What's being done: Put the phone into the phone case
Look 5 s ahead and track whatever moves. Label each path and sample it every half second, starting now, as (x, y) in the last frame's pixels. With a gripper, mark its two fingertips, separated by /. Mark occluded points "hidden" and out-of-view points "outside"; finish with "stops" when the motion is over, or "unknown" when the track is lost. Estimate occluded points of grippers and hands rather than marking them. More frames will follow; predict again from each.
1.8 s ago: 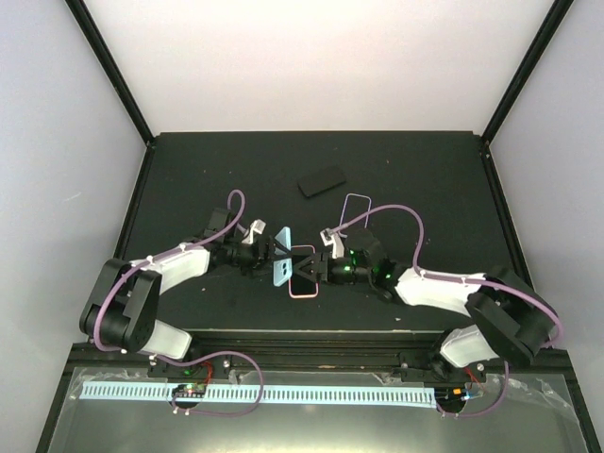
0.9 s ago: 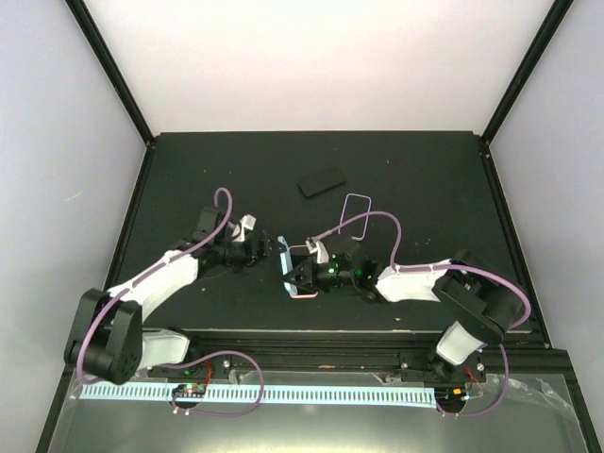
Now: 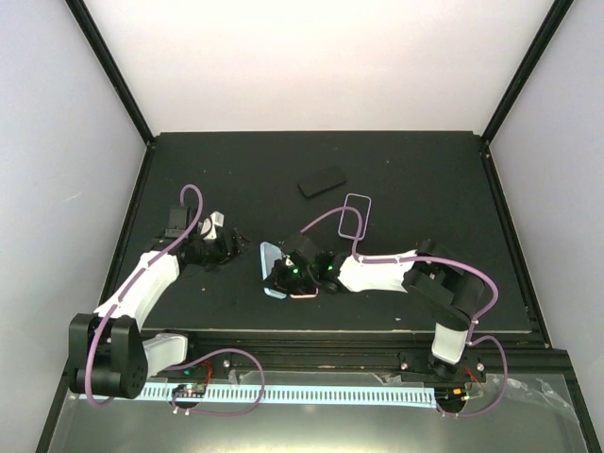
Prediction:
black phone: (322, 181) (322, 181) (322, 181) (322, 181) (322, 181) (322, 181) (314, 188) (305, 195) (288, 216) stops
left gripper: (248, 240)/(246, 249) (250, 245)/(247, 254) (253, 245)/(250, 254) (256, 246)/(254, 255) (258, 249)/(256, 256) (258, 247)/(255, 255) (256, 241)/(253, 248) (255, 233)/(250, 241) (251, 228)/(247, 235) (264, 207)/(259, 216) (294, 203)/(289, 216)
right gripper: (263, 280)/(265, 286) (271, 275)/(273, 281) (276, 266)/(279, 275) (282, 258)/(284, 269) (310, 191)/(313, 202) (336, 160)/(340, 172) (321, 159)/(325, 169) (303, 158)/(308, 167) (281, 178)/(290, 185) (305, 148)/(312, 160) (330, 168)/(336, 180)

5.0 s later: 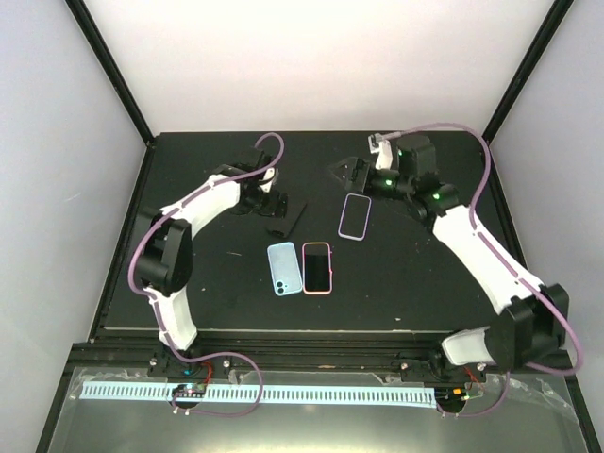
black phone: (287, 217) (287, 215) (287, 215) (287, 215) (286, 216) (285, 218) (286, 229) (290, 233) (291, 238) (290, 252) (283, 263)
left gripper: (293, 202)/(290, 215) (302, 212)/(282, 225) (305, 214)/(282, 221) (302, 216)/(280, 217) (299, 216)/(277, 215) (296, 215)/(274, 216) (298, 223)/(277, 228) (300, 225)/(280, 232) (298, 223)/(282, 230) (288, 219)/(281, 227) (274, 237)/(267, 245)
right gripper: (328, 167)/(335, 179) (347, 178)/(354, 195) (351, 188)/(356, 204) (350, 205)/(355, 219) (342, 220)/(347, 234) (321, 233)/(326, 246) (301, 235)/(305, 245) (296, 236)/(298, 242) (297, 242)/(298, 248) (295, 255)/(296, 261) (292, 267)/(293, 273)

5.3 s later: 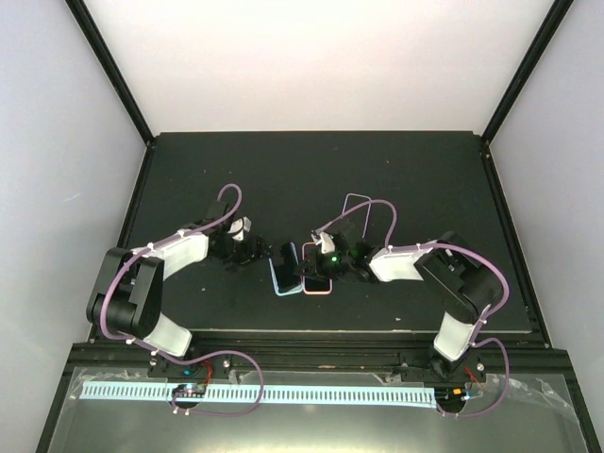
light blue phone case: (284, 269) (284, 269) (280, 269) (277, 268) (280, 269) (283, 268) (283, 267) (279, 269) (275, 270) (272, 271) (270, 272)
black phone: (284, 266) (284, 267) (280, 267) (277, 267) (280, 268) (283, 267) (283, 266) (279, 268) (275, 269) (272, 270) (270, 271)
left gripper: (273, 249)/(269, 257) (273, 255)/(269, 262) (269, 260)/(266, 266) (267, 266)/(264, 272) (268, 269)/(264, 274) (262, 268)/(257, 274) stops
right gripper: (293, 269)/(295, 275) (293, 269)/(295, 275) (290, 271)/(292, 277) (285, 273)/(287, 278) (287, 271)/(289, 277) (287, 261)/(290, 269) (283, 255)/(286, 264) (279, 254)/(282, 262) (276, 253)/(279, 260) stops

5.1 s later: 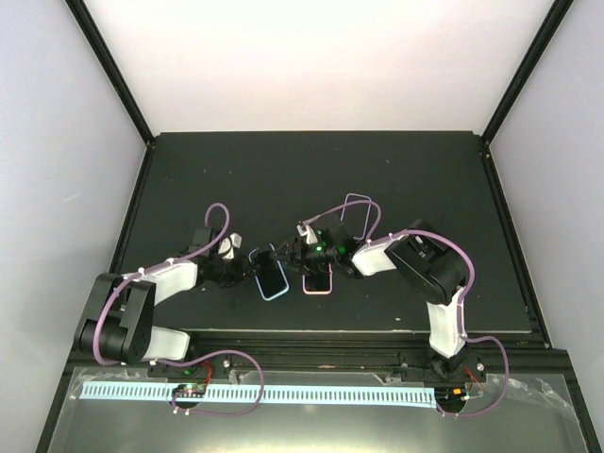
light blue phone case: (269, 272) (267, 272) (265, 272) (264, 272) (265, 272) (265, 273) (272, 270) (270, 259) (272, 252) (275, 251) (275, 246)
black phone: (269, 271) (267, 271) (264, 271) (263, 271) (265, 272) (265, 273) (272, 270) (270, 259) (272, 252) (275, 251) (275, 246)
left gripper: (260, 269)/(257, 275) (257, 270)/(254, 276) (257, 270)/(255, 276) (258, 270)/(255, 276) (258, 271)/(255, 276) (259, 272)/(256, 277) (264, 268)/(262, 273) (268, 258)/(267, 263) (269, 252)/(268, 256) (271, 250)/(270, 254) (271, 245)/(271, 250)
right gripper: (272, 253)/(274, 259) (268, 254)/(270, 260) (267, 257)/(269, 262) (268, 258)/(270, 264) (269, 262)/(271, 267) (271, 265)/(272, 270) (278, 263)/(280, 268) (278, 254)/(279, 258) (280, 249)/(281, 254) (281, 250)/(282, 256) (280, 262)/(281, 267)

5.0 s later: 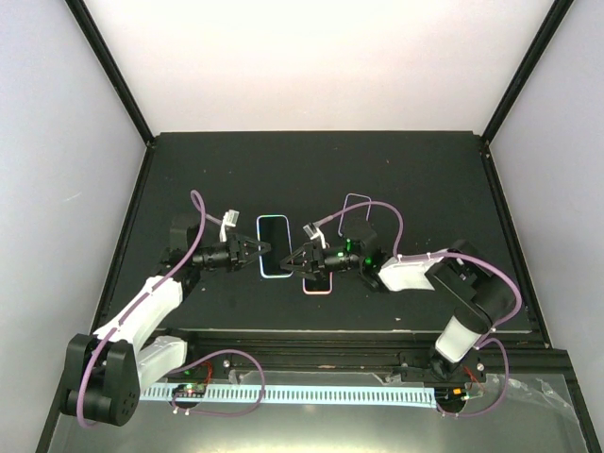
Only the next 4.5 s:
left gripper: (271, 245)/(271, 250) (270, 245)/(270, 249) (269, 248)/(269, 253) (269, 250)/(268, 255) (266, 247)/(264, 253) (267, 250)/(264, 257) (268, 235)/(261, 244) (255, 221)/(246, 238) (251, 235)/(242, 252) (256, 243)/(246, 258)
right gripper: (280, 261)/(281, 267) (282, 264)/(283, 270) (285, 264)/(286, 270) (290, 266)/(291, 274) (303, 280)/(305, 287) (324, 279)/(327, 288) (345, 274)/(348, 288) (341, 258)/(345, 276) (334, 249)/(338, 269) (332, 248)/(337, 269)

